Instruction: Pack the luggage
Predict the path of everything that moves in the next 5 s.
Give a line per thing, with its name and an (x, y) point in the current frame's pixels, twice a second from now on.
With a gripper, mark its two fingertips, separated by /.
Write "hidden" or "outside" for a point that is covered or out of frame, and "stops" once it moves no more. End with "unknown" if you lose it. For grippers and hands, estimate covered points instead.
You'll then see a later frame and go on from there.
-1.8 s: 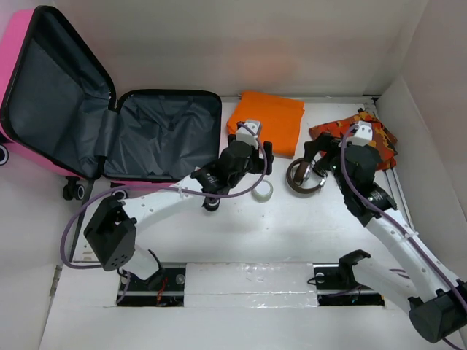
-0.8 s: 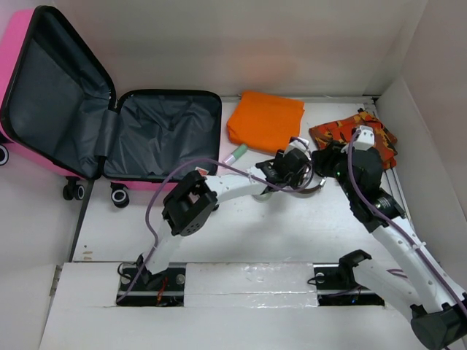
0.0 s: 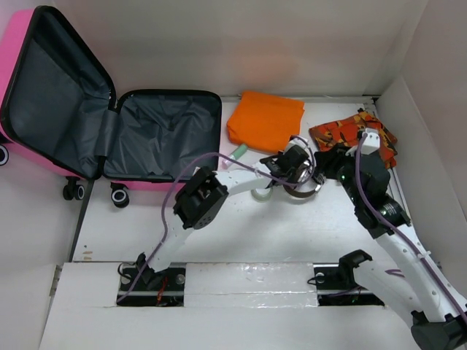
brown headphones: (303, 179) (200, 117) (164, 122) (153, 136) hidden (151, 133) stops
round pale green jar: (262, 190) (262, 190) (262, 190) (262, 190) (247, 178) (210, 145) (198, 159) hidden hidden hidden hidden
robot's left gripper: (286, 172)/(288, 172) (191, 107)/(193, 106) (150, 151)/(152, 149) (135, 160)/(146, 137) (177, 143)/(198, 126) (157, 150)/(172, 136) (168, 154)/(187, 142) (221, 130)/(245, 128) (236, 137)/(254, 142) (237, 149)/(246, 153) (244, 157)/(250, 159)
robot's right gripper: (317, 151)/(326, 153) (306, 156)/(318, 157) (263, 189)/(285, 185) (256, 188)/(278, 184) (255, 186)/(274, 183) (204, 139)/(224, 133) (183, 153)/(203, 145) (289, 136)/(289, 136) (298, 161)/(305, 162) stops

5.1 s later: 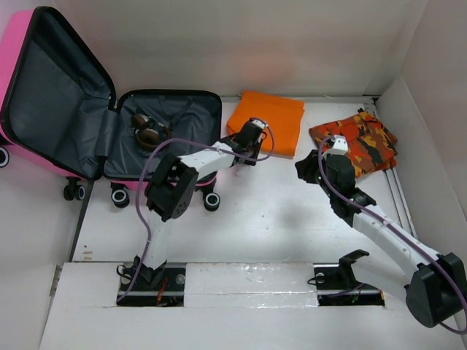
small green bottle with pale cap: (243, 162) (196, 127) hidden hidden (169, 152) stops
folded orange cloth: (266, 123) (266, 123) (266, 123) (266, 123) (266, 123) (266, 124) (270, 131) (274, 146) (276, 146) (272, 138) (270, 137)
robot's left gripper: (246, 157)/(252, 159) (187, 105)/(193, 102) (178, 140)/(195, 133) (204, 111)/(228, 102) (254, 146)/(271, 134) (268, 156)/(279, 145) (280, 155)/(282, 155) (263, 176)/(283, 169) (260, 171)/(272, 159) (250, 155)/(252, 153) (242, 162)/(253, 153)
robot's right gripper: (297, 162)/(305, 163) (297, 162)/(304, 163) (296, 162)/(305, 163) (295, 161)/(306, 163) (303, 159)/(320, 161) (304, 166)/(321, 168) (302, 167)/(319, 169) stops

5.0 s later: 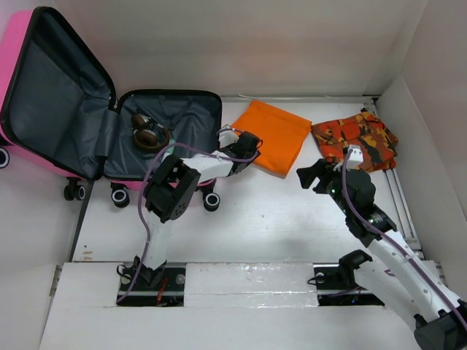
brown headphones: (150, 134) (150, 134) (150, 134) (149, 134) hidden hidden (141, 138) stops
folded orange cloth: (270, 137) (274, 133) (276, 122) (221, 119) (178, 128) (169, 132) stops
folded orange camouflage garment: (355, 144) (355, 144) (355, 144) (355, 144) (355, 144) (355, 144) (355, 144) (355, 144) (351, 145) (334, 157) (315, 170)
robot's left gripper: (242, 162)/(253, 153) (256, 151)/(257, 150) (254, 120)/(257, 119) (188, 112)/(190, 112) (134, 132)/(136, 131) (117, 117)/(131, 103) (247, 144)/(265, 142) (257, 176)/(274, 177) (260, 176)/(275, 177) (250, 175)/(266, 174) (254, 179)/(269, 177)
robot's right gripper: (298, 168)/(315, 170) (295, 169)/(311, 170) (294, 165)/(311, 165) (290, 164)/(306, 163) (288, 165)/(305, 165) (289, 164)/(306, 164) (314, 152)/(330, 160) (331, 153)/(346, 162) (332, 162)/(332, 162) (301, 171)/(301, 171) (304, 154)/(317, 156)

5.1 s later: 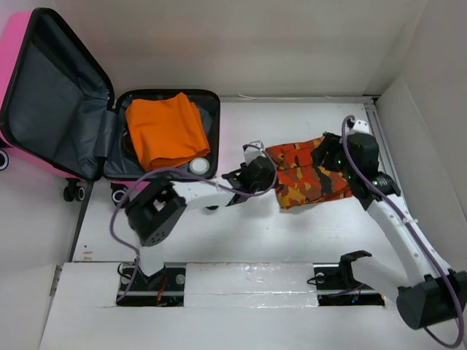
pink suitcase: (104, 115) (104, 115) (104, 115) (104, 115) (104, 115) (104, 115) (104, 115) (104, 115) (111, 115) (145, 122) (154, 135)
folded orange camouflage garment: (310, 173) (316, 170) (278, 149) (208, 117) (174, 129) (169, 136) (169, 136) (169, 136) (169, 136) (169, 136) hidden
robot's left gripper: (262, 180)/(277, 178) (281, 174)/(284, 174) (272, 151)/(274, 151) (174, 94)/(176, 93) (133, 134)/(134, 133) (99, 137)/(113, 121) (43, 161)/(56, 133) (30, 172)/(38, 149) (70, 139)/(72, 137) (188, 163)/(213, 167) (233, 147)/(240, 164)
robot's right gripper: (311, 151)/(325, 154) (308, 161)/(322, 163) (306, 162)/(319, 163) (298, 166)/(310, 166) (292, 170)/(304, 169) (280, 177)/(291, 175) (273, 186)/(273, 186) (266, 191)/(271, 188) (263, 195)/(268, 191) (261, 187)/(267, 184) (266, 176)/(268, 175)

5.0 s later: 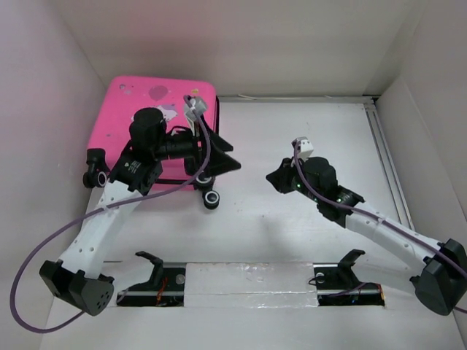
pink suitcase: (155, 136) (157, 136) (157, 136) (164, 137) (191, 144) (213, 150) (225, 153) (234, 155) (239, 157) (239, 157) (230, 146)
robot's left gripper: (233, 147)/(241, 164) (135, 79)/(143, 73) (81, 93)/(86, 85) (95, 114)/(100, 108) (136, 109)/(141, 104) (151, 120)/(160, 111) (164, 150)/(170, 143) (170, 194)/(181, 185) (157, 152)/(171, 135) (141, 114)/(152, 98) (151, 162)/(158, 147)
robot's right gripper: (266, 176)/(268, 175) (266, 173)/(266, 173) (254, 168)/(254, 168) (243, 152)/(243, 152) (259, 146)/(259, 146) (294, 154)/(295, 154) (286, 157)/(287, 157) (268, 108)/(277, 107) (295, 110)/(295, 110) (306, 170)/(306, 170) (278, 141)/(278, 141)

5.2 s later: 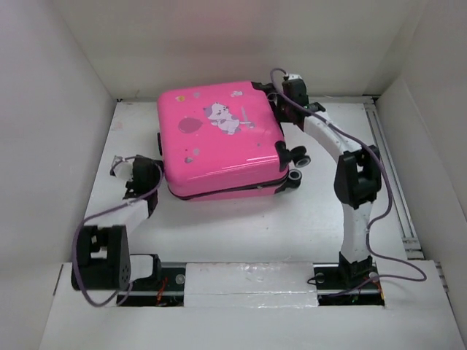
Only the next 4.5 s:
pink suitcase: (225, 141) (237, 143) (243, 144) (241, 143) (232, 144) (225, 146) (225, 146) (221, 146) stops
robot's left gripper: (156, 177)/(162, 162) (169, 179)/(183, 161) (143, 104)/(155, 83) (180, 134)/(193, 120) (159, 161)/(169, 143) (158, 78)/(170, 66) (279, 215)/(284, 218) (229, 222)/(238, 221) (230, 215)/(240, 212) (230, 212)/(240, 209)
robot's right gripper: (276, 117)/(276, 117) (299, 103)/(303, 103) (302, 178)/(302, 178) (301, 159)/(301, 159) (283, 146)/(283, 146) (286, 151)/(291, 152) (290, 180)/(295, 180) (268, 193)/(270, 192) (271, 192)/(276, 190) (263, 191)/(268, 186)

